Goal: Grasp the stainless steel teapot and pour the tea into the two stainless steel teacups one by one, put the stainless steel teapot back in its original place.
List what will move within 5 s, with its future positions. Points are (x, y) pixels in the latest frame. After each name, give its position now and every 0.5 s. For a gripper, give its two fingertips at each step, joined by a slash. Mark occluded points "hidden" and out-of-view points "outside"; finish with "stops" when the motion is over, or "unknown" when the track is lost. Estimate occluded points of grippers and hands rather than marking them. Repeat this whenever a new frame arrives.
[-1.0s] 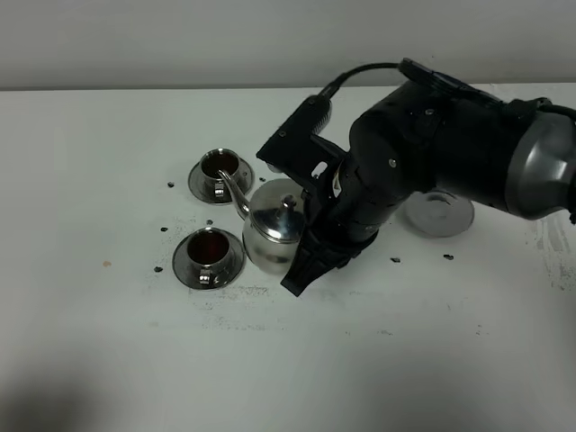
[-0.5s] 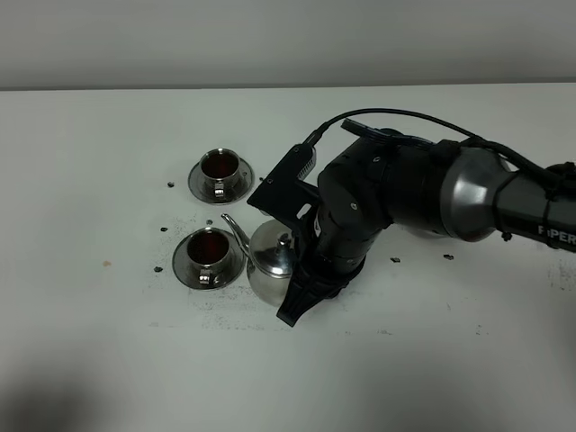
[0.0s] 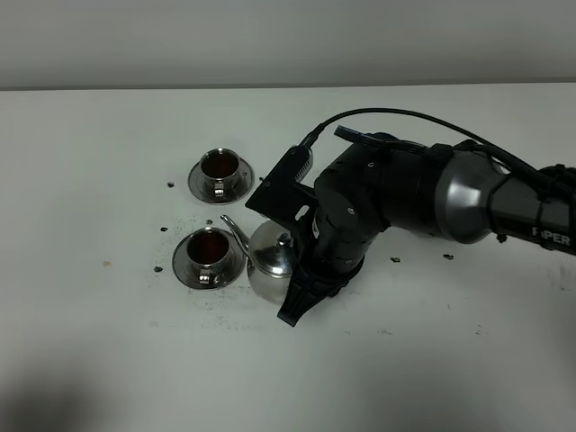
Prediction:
stainless steel teapot: (278, 262) (384, 194) (434, 170) (439, 180) (445, 189) stops
black robot gripper: (310, 291)/(320, 281) (406, 226)/(417, 218) (452, 202)/(463, 196) (456, 210)/(468, 204) (461, 219)/(473, 212) outside outside outside outside outside outside

